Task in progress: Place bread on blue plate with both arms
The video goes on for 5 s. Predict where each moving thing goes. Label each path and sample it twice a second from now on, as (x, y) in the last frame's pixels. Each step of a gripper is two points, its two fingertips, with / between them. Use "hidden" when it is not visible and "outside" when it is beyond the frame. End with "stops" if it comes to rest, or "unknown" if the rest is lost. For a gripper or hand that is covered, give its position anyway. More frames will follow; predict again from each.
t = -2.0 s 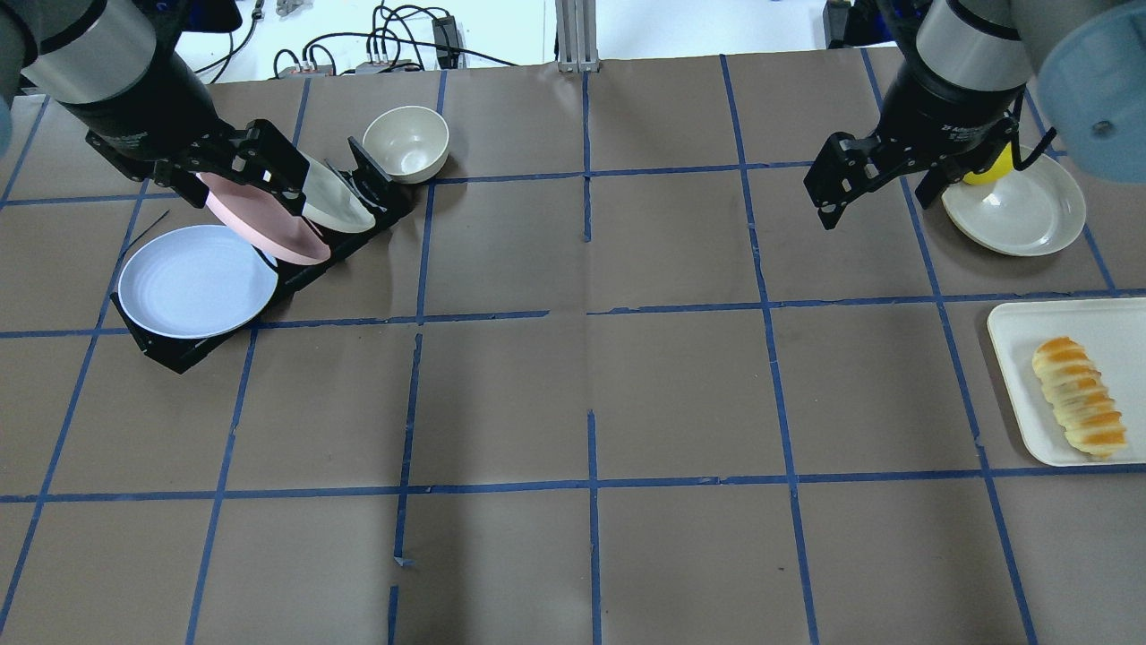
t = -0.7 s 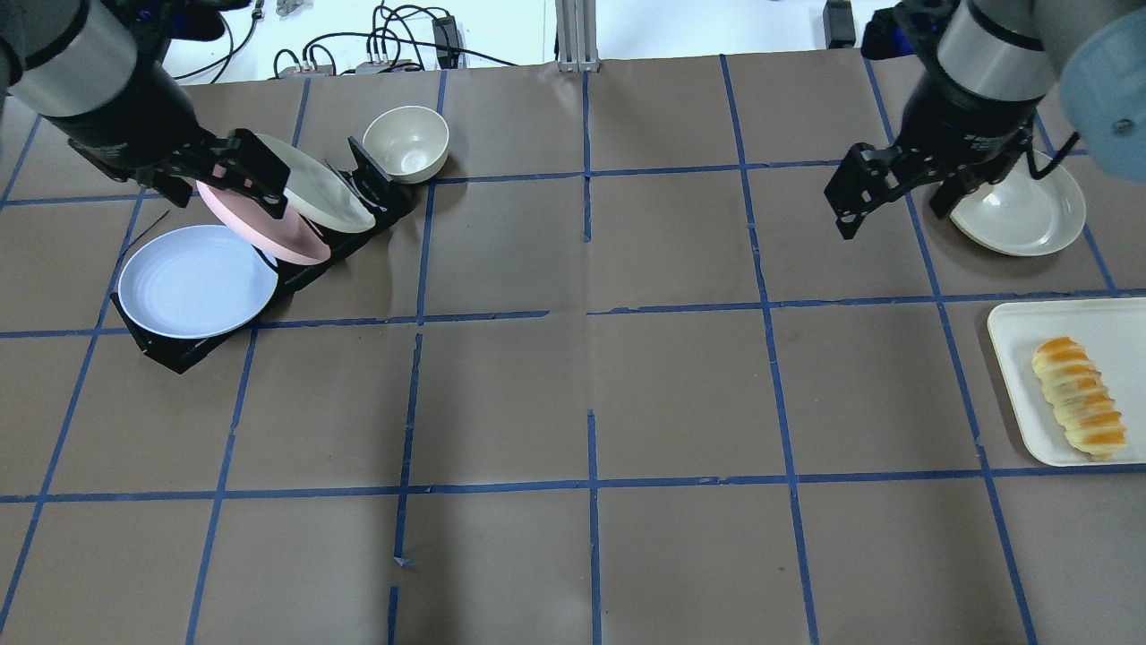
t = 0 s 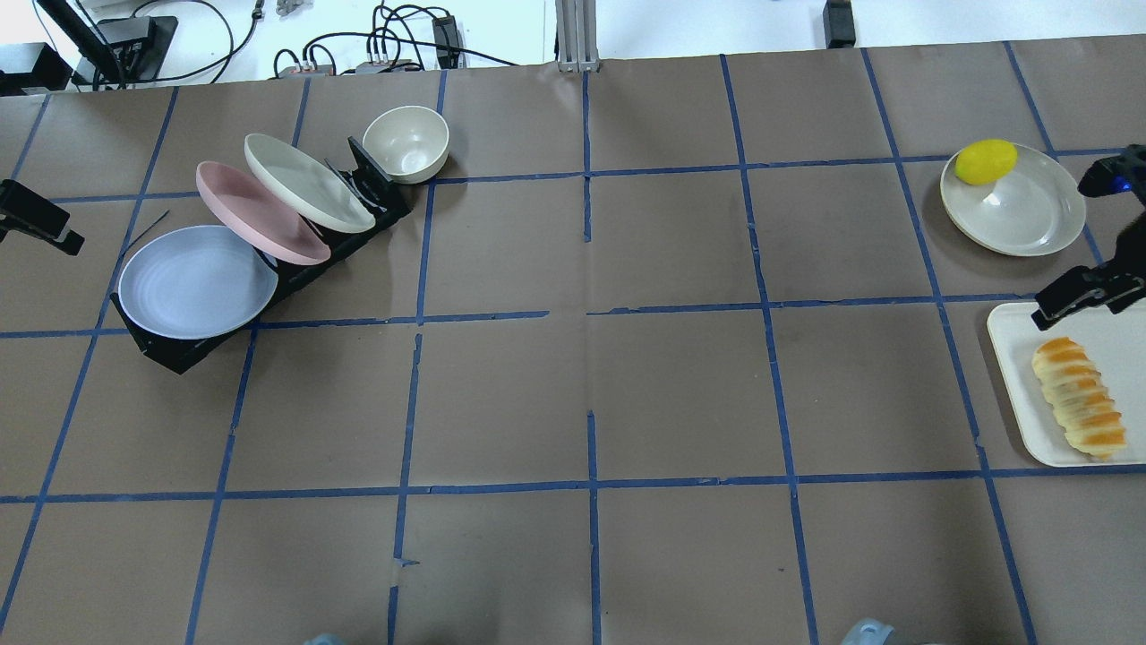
blue plate: (197, 281) (197, 281) (197, 281) (197, 281) (186, 273) (167, 258) (164, 253) (216, 272) (372, 285) (492, 303) (546, 305)
bread loaf: (1080, 396) (1080, 396) (1080, 396) (1078, 396) (1086, 365) (1105, 310) (1093, 261) (1009, 233) (929, 245) (892, 260) (887, 265)
robot's left gripper: (27, 237)/(91, 245) (94, 241)/(147, 247) (117, 234)/(164, 240) (157, 241)/(183, 243) (167, 234)/(174, 235) (133, 215)/(136, 215) (83, 211)/(86, 212) (131, 237)/(135, 237) (272, 254)/(276, 253) (405, 289)/(409, 288) (460, 304)/(464, 302)
robot's right gripper: (1042, 330)/(1108, 317) (1053, 360)/(1115, 355) (1050, 383)/(1110, 380) (1045, 391)/(1105, 388) (1055, 394)/(1080, 393) (1091, 351)/(1101, 350) (1102, 255)/(1113, 252) (983, 227)/(996, 223) (905, 239)/(918, 236) (876, 261)/(889, 260) (875, 263)/(889, 263)

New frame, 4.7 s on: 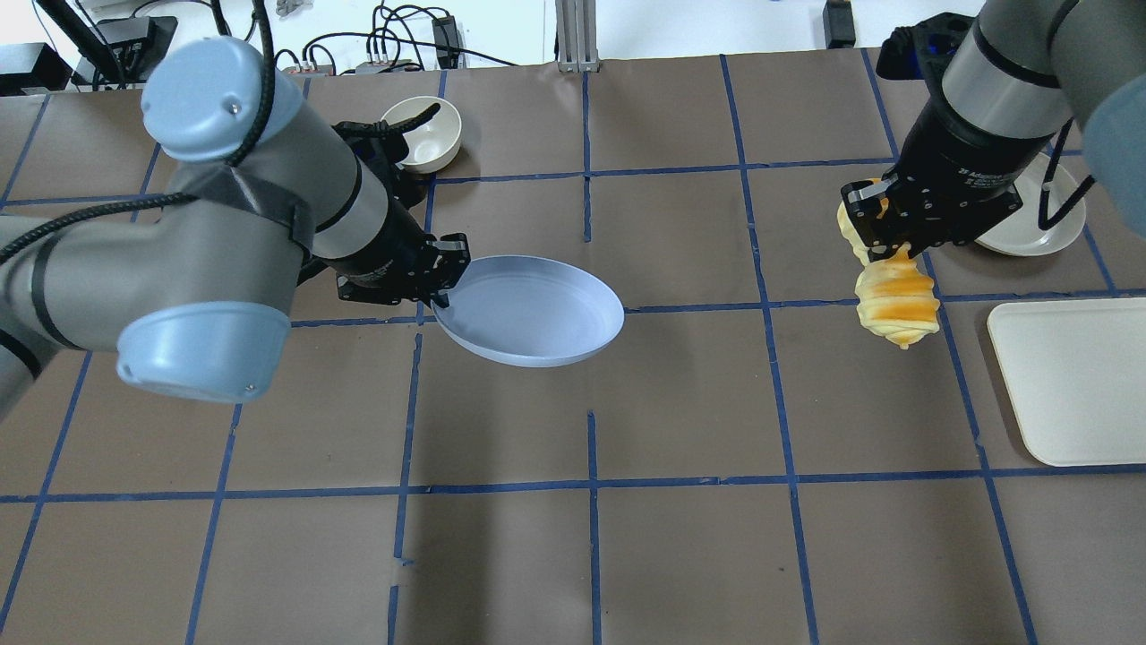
blue plate: (528, 310) (560, 301) (561, 325) (557, 356) stops
bread loaf: (888, 263) (887, 267) (866, 265) (841, 264) (735, 293) (614, 327) (571, 344) (584, 348) stops
robot's left gripper: (435, 299)/(439, 298) (473, 299)/(477, 298) (472, 291)/(515, 272) (390, 224)/(464, 214) (264, 159)/(341, 145) (160, 170)/(240, 162) (171, 192)/(250, 185) (175, 198)/(254, 191) (180, 201)/(259, 195) (212, 197)/(287, 190) (197, 187)/(275, 183)
robot's right gripper: (875, 263)/(889, 262) (874, 265)/(887, 264) (868, 270)/(881, 269) (770, 264)/(781, 263) (631, 303)/(641, 302) (569, 326)/(579, 326) (555, 340)/(572, 340) (528, 327)/(594, 325) (595, 237)/(666, 231) (723, 231)/(802, 223) (796, 278)/(888, 269)

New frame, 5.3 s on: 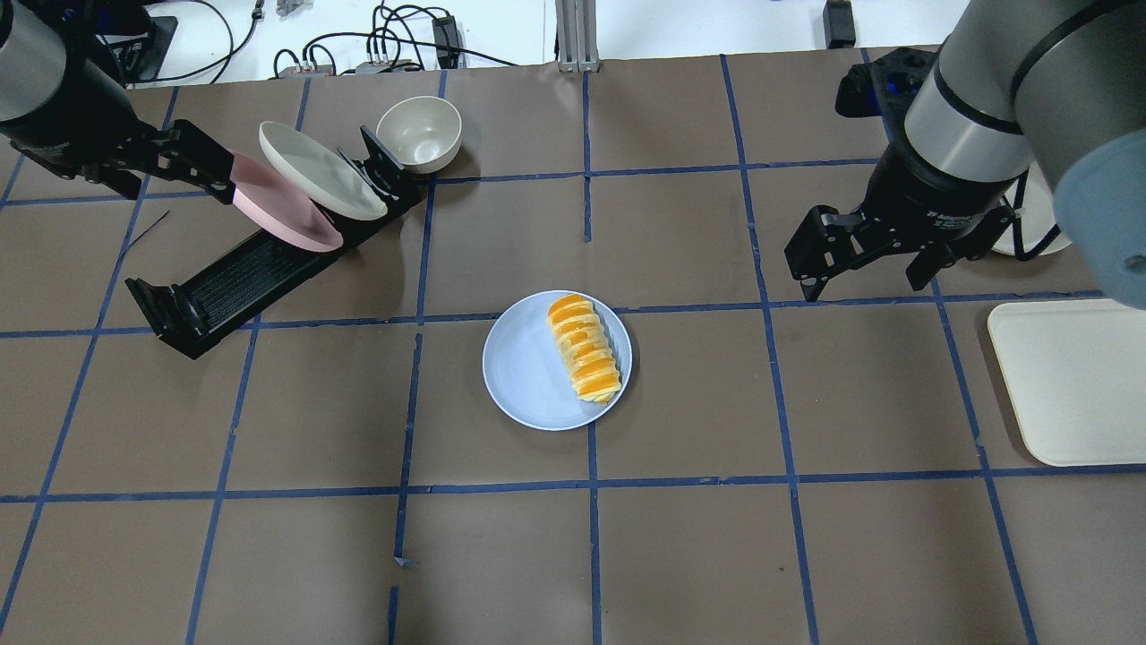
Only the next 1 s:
robot's left gripper: (141, 191)/(228, 195) (204, 210)/(294, 207) (281, 217)/(370, 214)

